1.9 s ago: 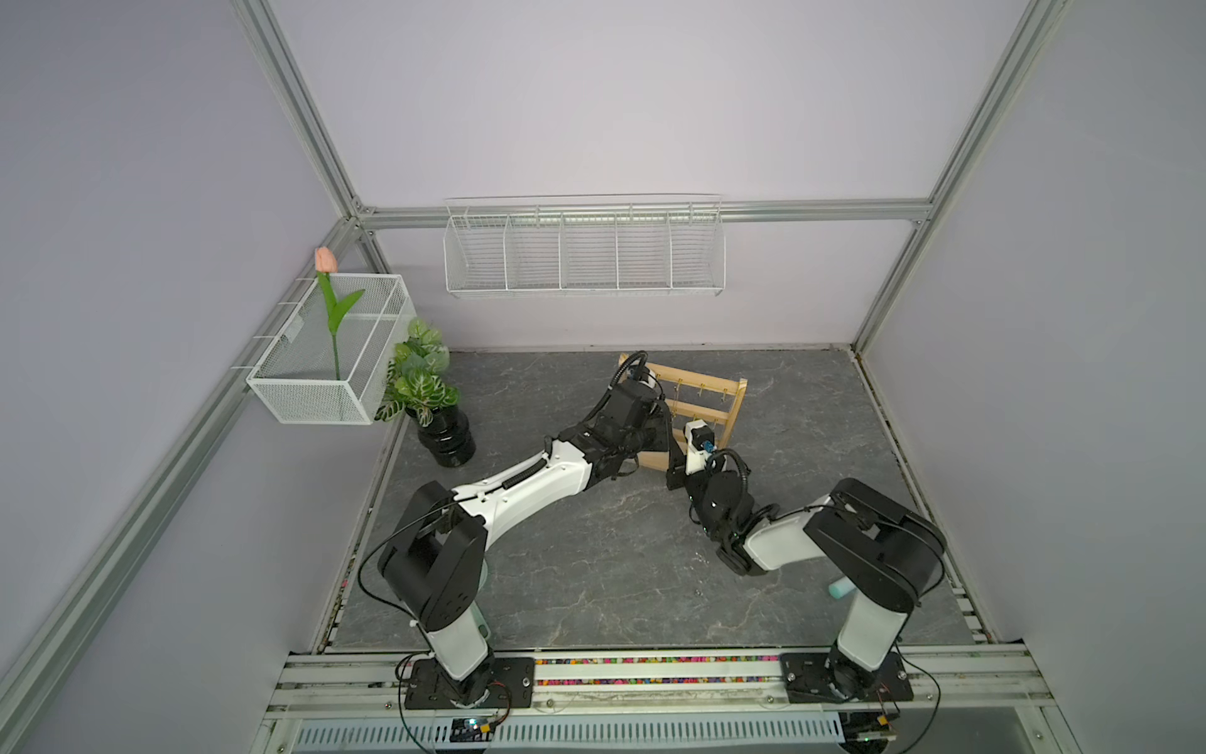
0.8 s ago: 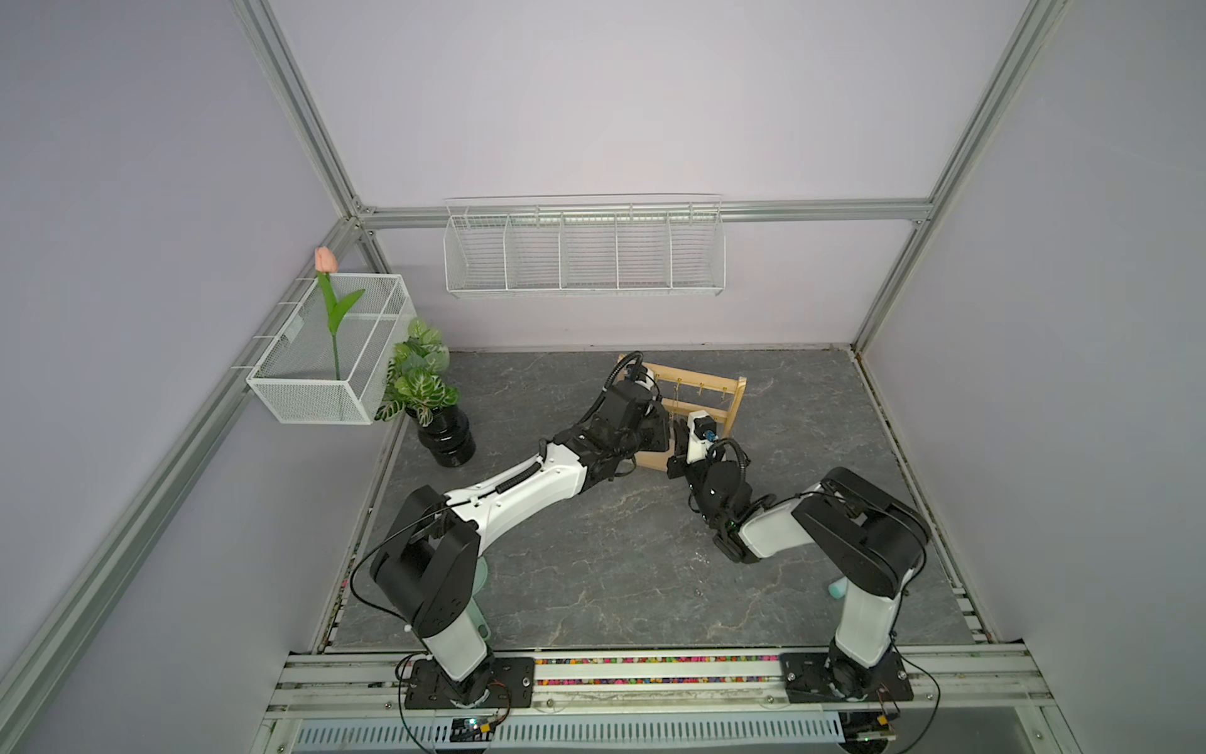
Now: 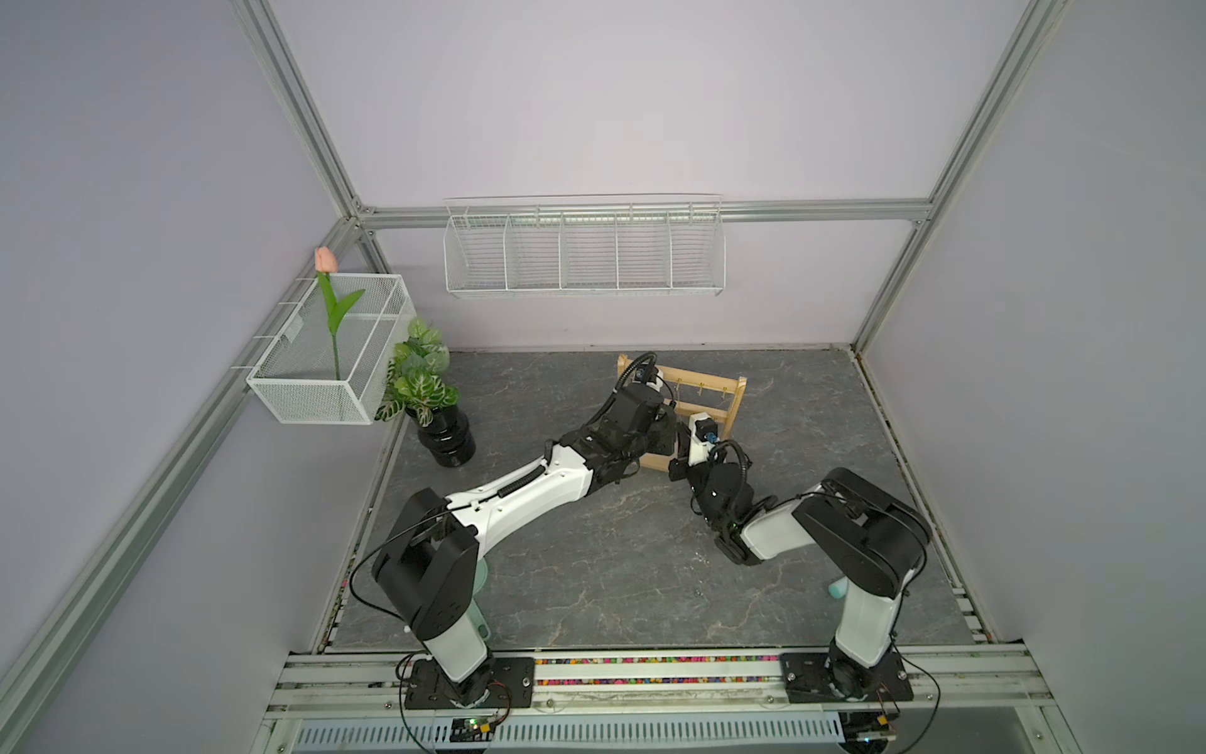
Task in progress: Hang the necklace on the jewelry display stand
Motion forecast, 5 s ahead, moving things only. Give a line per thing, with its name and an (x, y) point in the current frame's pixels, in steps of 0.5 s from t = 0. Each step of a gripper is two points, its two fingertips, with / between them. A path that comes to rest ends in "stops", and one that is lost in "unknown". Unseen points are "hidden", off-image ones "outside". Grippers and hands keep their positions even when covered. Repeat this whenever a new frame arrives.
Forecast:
robot's left gripper: (667, 421)/(667, 421) (659, 421)/(660, 421) (654, 436)/(655, 436) (653, 440)/(654, 440) (645, 443)/(661, 443) (644, 447)/(662, 447) (649, 451)/(668, 450) (646, 445)/(664, 444) (657, 408)/(673, 408) stops
robot's right gripper: (677, 421)/(679, 421) (680, 416)/(682, 416) (682, 412)/(684, 412) (681, 410)/(684, 409) (680, 410)/(683, 409) (681, 408)/(685, 407) (690, 419)/(705, 413) (680, 461)/(694, 455) stops

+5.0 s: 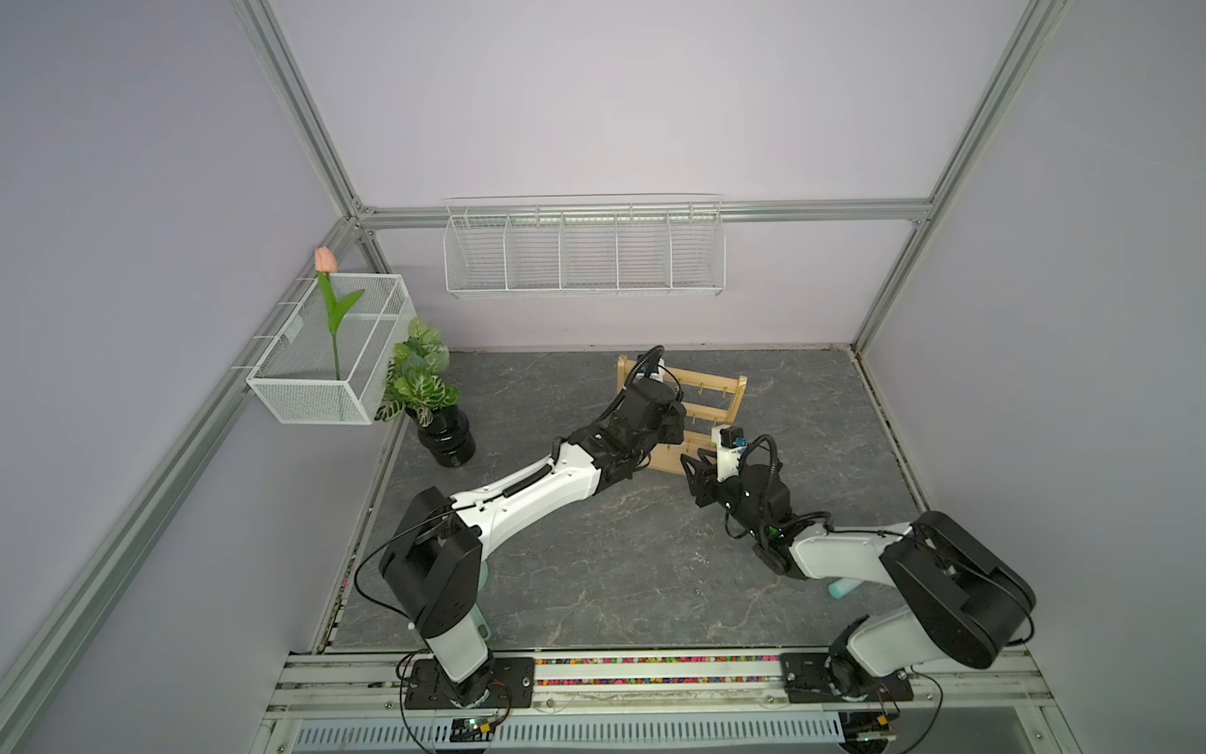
robot's left gripper: (666, 407)/(676, 407) (668, 406)/(678, 406) (678, 404)/(679, 404) (674, 403)/(675, 403) (663, 412)/(663, 412) (661, 421)/(661, 421) stops
robot's right gripper: (680, 454)/(696, 449) (680, 454)/(696, 449) (680, 457)/(697, 451) (680, 457)/(697, 452) (679, 457)/(696, 452) (676, 455)/(693, 449) (664, 448)/(682, 442) (667, 439)/(687, 435) (667, 430)/(677, 428) stops

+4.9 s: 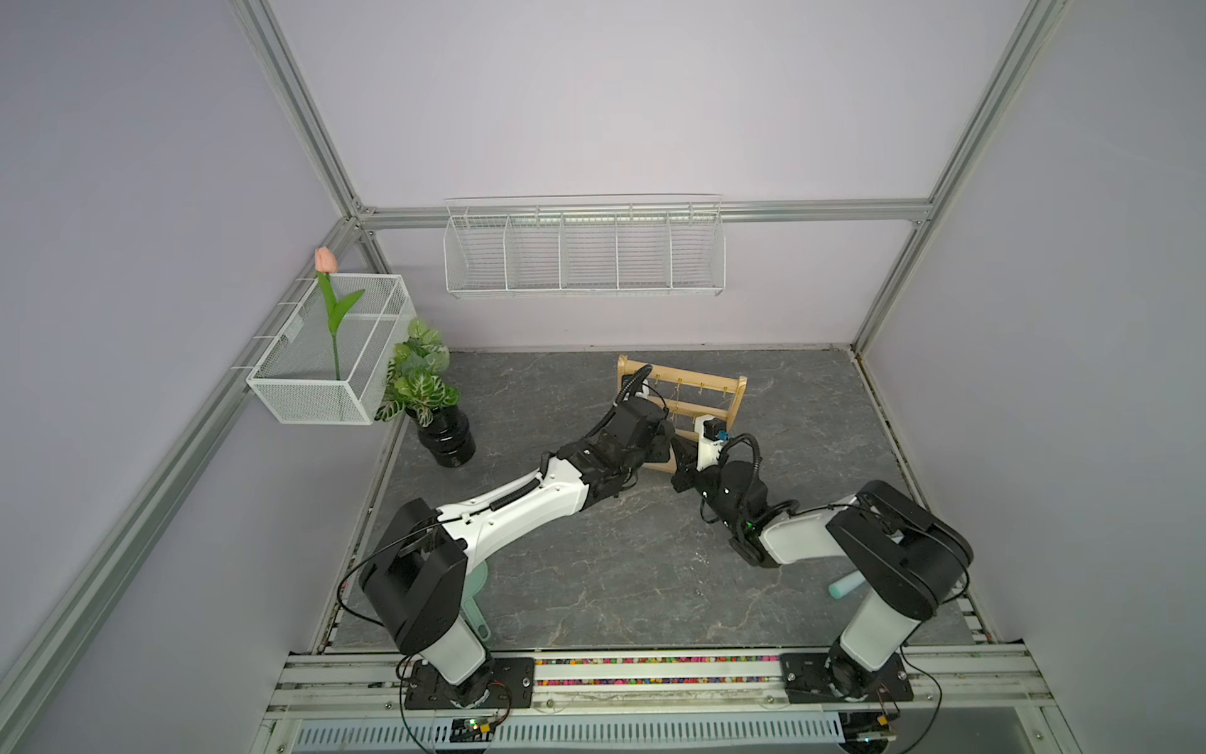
robot's left gripper: (655, 428)/(656, 428) (654, 429)/(654, 429) (656, 442)/(657, 442) (660, 441)/(660, 441) (661, 437)/(661, 437) (658, 436)/(664, 436) (653, 431)/(666, 430) (646, 431)/(661, 429) (639, 441)/(653, 440) (630, 435)/(644, 433) (629, 435)/(643, 434)

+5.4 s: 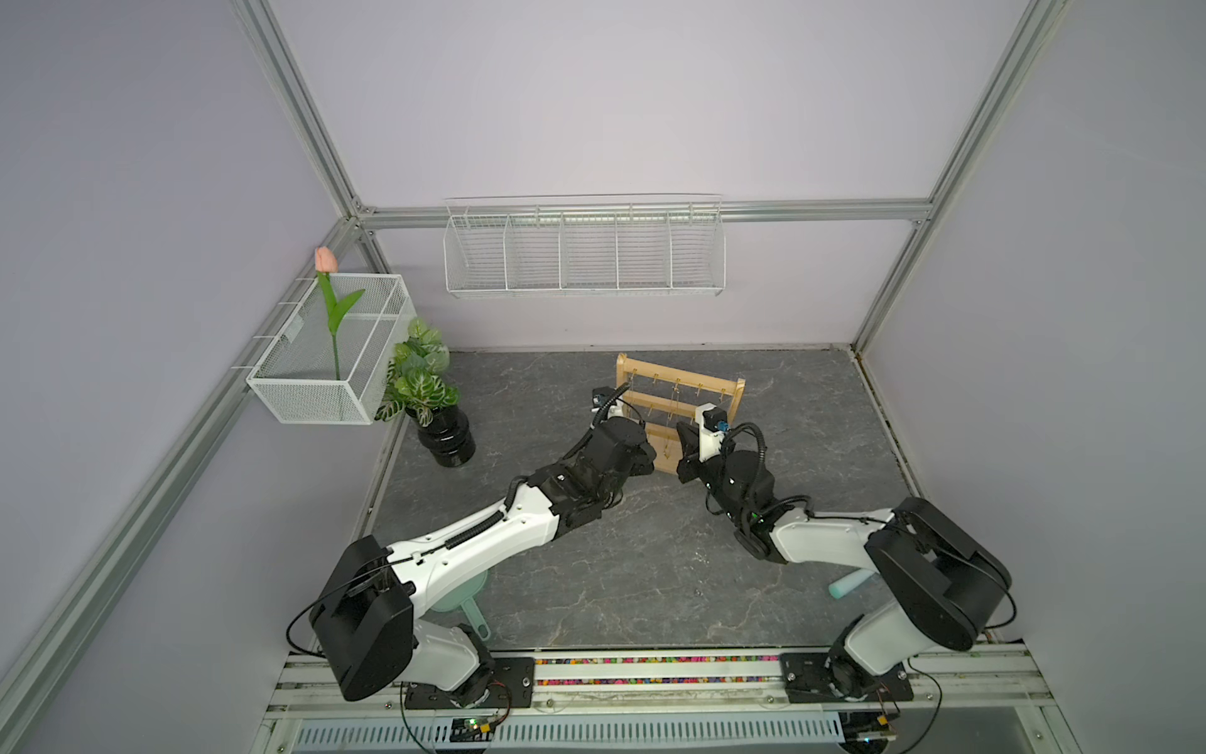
robot's left gripper: (629, 436)/(643, 434) (629, 436)/(643, 434) (625, 450)/(640, 449) (618, 471)/(633, 470) (618, 495)/(633, 495) (606, 502)/(621, 502) (600, 504)/(614, 503) stops
robot's right gripper: (676, 422)/(678, 422) (672, 424)/(682, 420) (687, 431)/(707, 423) (695, 452)/(712, 446) (686, 463)/(703, 458) (675, 440)/(689, 436) (670, 413)/(684, 410) (675, 409)/(686, 406) (674, 403)/(680, 402) stops

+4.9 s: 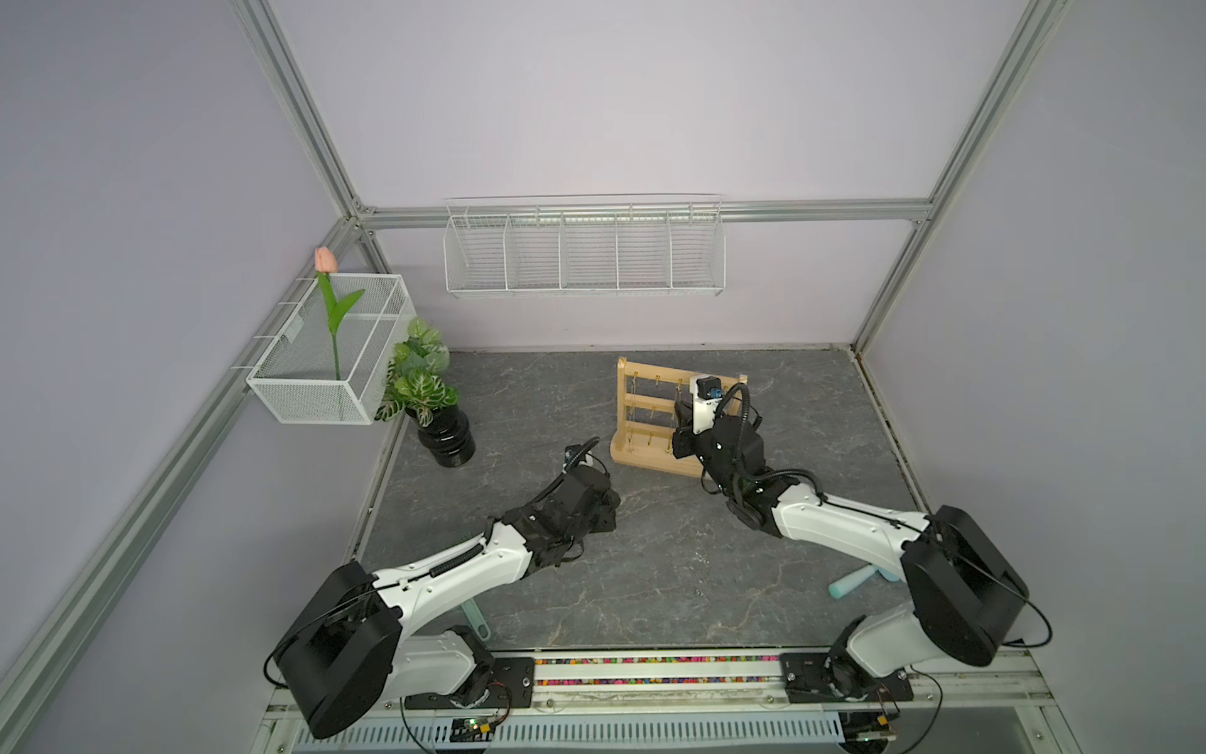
robot's left gripper: (595, 501)/(610, 500) (595, 501)/(610, 500) (595, 501)/(610, 500) (595, 503)/(609, 501) (622, 509)/(636, 511) (691, 547)/(704, 554) (686, 560)/(697, 566) (694, 555)/(702, 561) (700, 555)/(700, 555) (689, 543)/(689, 544) (690, 534)/(691, 535)
robot's right gripper: (674, 401)/(678, 400) (677, 397)/(679, 396) (676, 397)/(680, 396) (671, 399)/(686, 395) (697, 434)/(728, 428) (737, 513)/(766, 512) (750, 516)/(777, 519) (753, 513)/(777, 516) (754, 511)/(776, 514) (749, 512)/(769, 514) (735, 516)/(753, 517)

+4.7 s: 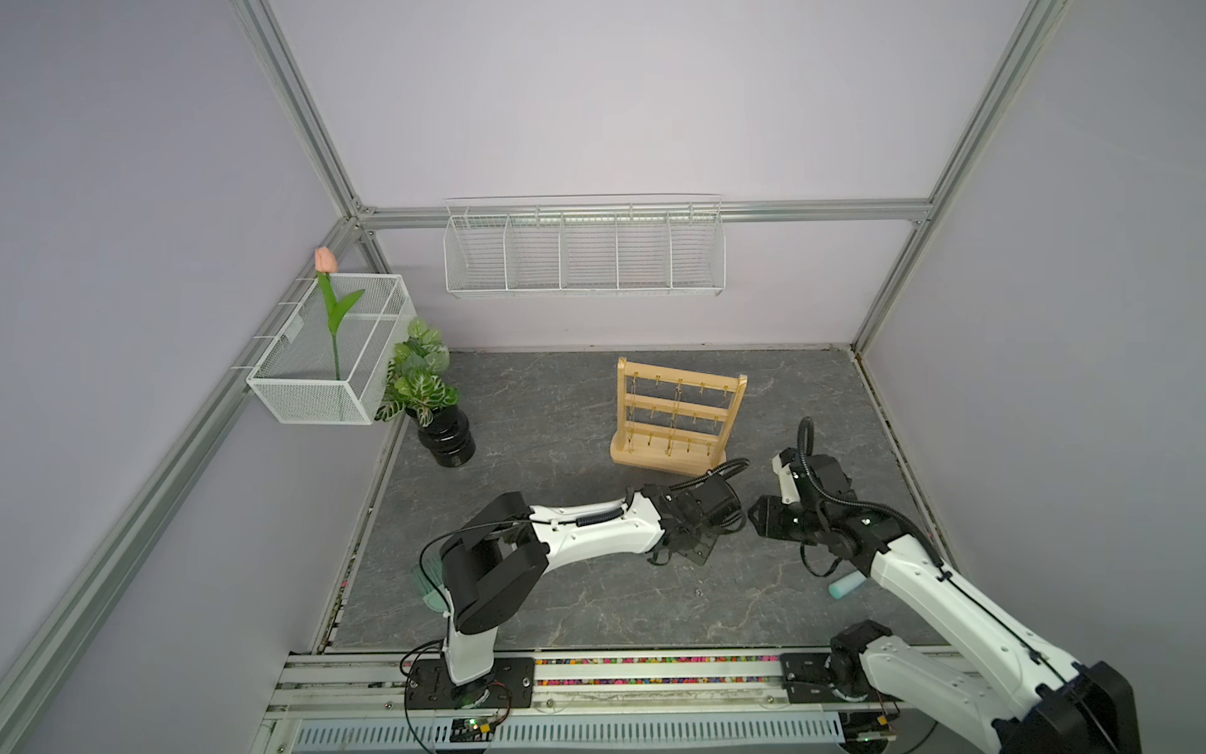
robot's left gripper: (692, 537)/(692, 538) (693, 519)/(694, 519) (685, 532)/(694, 537) (698, 542)/(709, 551) (702, 555)/(709, 561) (703, 556)/(703, 557) (707, 549)/(708, 550) (707, 536)/(708, 537) (706, 520)/(707, 520) (701, 511)/(706, 514) (694, 536)/(705, 544)
robot's right gripper: (747, 513)/(766, 515) (712, 527)/(730, 524) (733, 517)/(753, 519) (751, 512)/(772, 517) (765, 507)/(786, 514) (764, 507)/(783, 514) (762, 507)/(780, 513) (756, 513)/(774, 519) (733, 517)/(749, 520) (726, 519)/(743, 521) (737, 517)/(756, 520)

